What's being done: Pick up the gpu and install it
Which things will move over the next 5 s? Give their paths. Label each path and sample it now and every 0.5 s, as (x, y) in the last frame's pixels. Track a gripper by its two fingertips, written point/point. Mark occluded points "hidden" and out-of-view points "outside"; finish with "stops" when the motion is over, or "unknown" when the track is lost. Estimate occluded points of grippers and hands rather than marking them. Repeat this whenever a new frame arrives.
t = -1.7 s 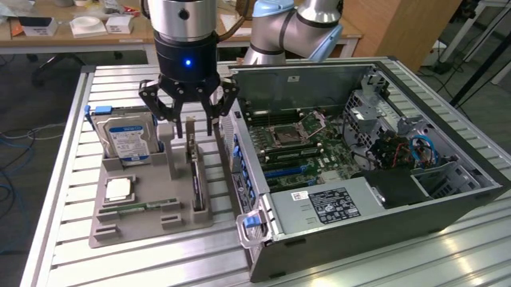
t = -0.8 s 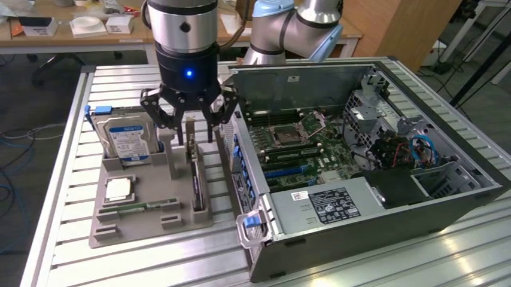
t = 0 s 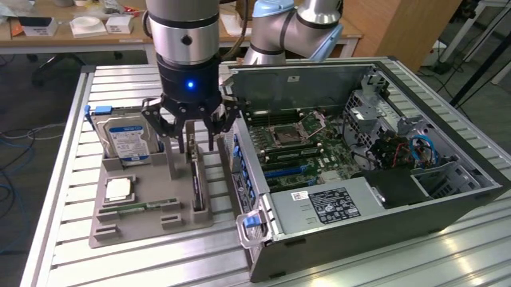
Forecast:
gripper: (210, 148)/(184, 150) (210, 153)/(184, 155) (210, 157)/(185, 159) (209, 161)/(184, 163) (208, 164)/(183, 166) (208, 167)/(183, 170) (208, 170)/(184, 173) (207, 173)/(183, 176) stops

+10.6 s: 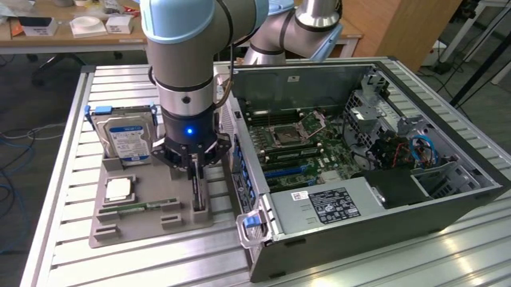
graphics card: (196, 170) (196, 170) (196, 170) (196, 170) (196, 170) (196, 170) (196, 169) (196, 168) (195, 165) (195, 162) (195, 160)
gripper: (200, 176)/(192, 177) (200, 176)/(192, 177) (200, 176)/(192, 177) (200, 176)/(192, 177) (200, 176)/(192, 177) (200, 176)/(192, 177) (200, 175)/(191, 176) (200, 173)/(191, 174) (200, 170)/(191, 171) (199, 167)/(191, 168) (199, 163)/(190, 164)

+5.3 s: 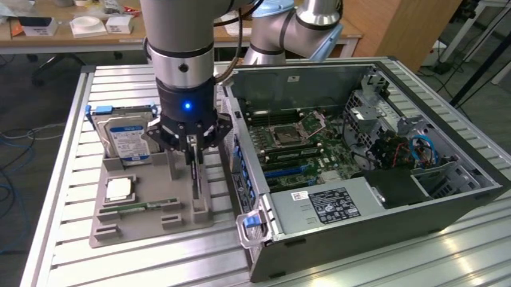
graphics card: (195, 158) (194, 155) (194, 154) (194, 154) (194, 154) (194, 152) (194, 149) (193, 146) (193, 142) (193, 138) (192, 134)
gripper: (199, 161)/(190, 162) (199, 158)/(190, 159) (199, 157)/(189, 158) (199, 157)/(189, 158) (199, 157)/(189, 158) (199, 156)/(189, 156) (199, 153)/(189, 153) (198, 149)/(189, 150) (198, 145)/(188, 146) (198, 141)/(188, 141) (197, 136)/(187, 137)

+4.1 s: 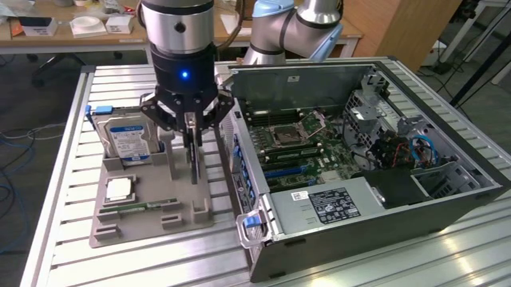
graphics card: (193, 141) (193, 137) (192, 133) (192, 127) (191, 121) (191, 115) (190, 109) (190, 103) (189, 97) (189, 92) (189, 89)
gripper: (198, 144)/(188, 145) (198, 140)/(188, 140) (197, 135)/(187, 136) (197, 130)/(187, 130) (197, 124)/(186, 125) (196, 118)/(185, 119) (196, 112)/(185, 113) (195, 105)/(184, 105) (195, 98)/(183, 99) (194, 92)/(182, 92) (194, 90)/(182, 91)

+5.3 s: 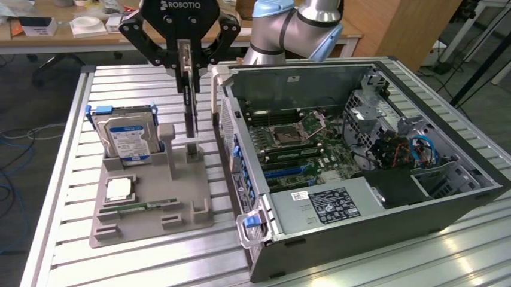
graphics card: (189, 88) (191, 87) (193, 87) (196, 87) (201, 87) (207, 87) (215, 87) (224, 86) (232, 86) (239, 85) (246, 84)
gripper: (194, 90)/(182, 91) (194, 90)/(182, 91) (197, 90)/(185, 91) (201, 90)/(189, 90) (206, 89)/(194, 90) (211, 89)/(200, 89) (218, 88)/(207, 89) (226, 88)/(215, 88) (234, 87)/(222, 88) (242, 87)/(231, 87) (247, 86)/(236, 87)

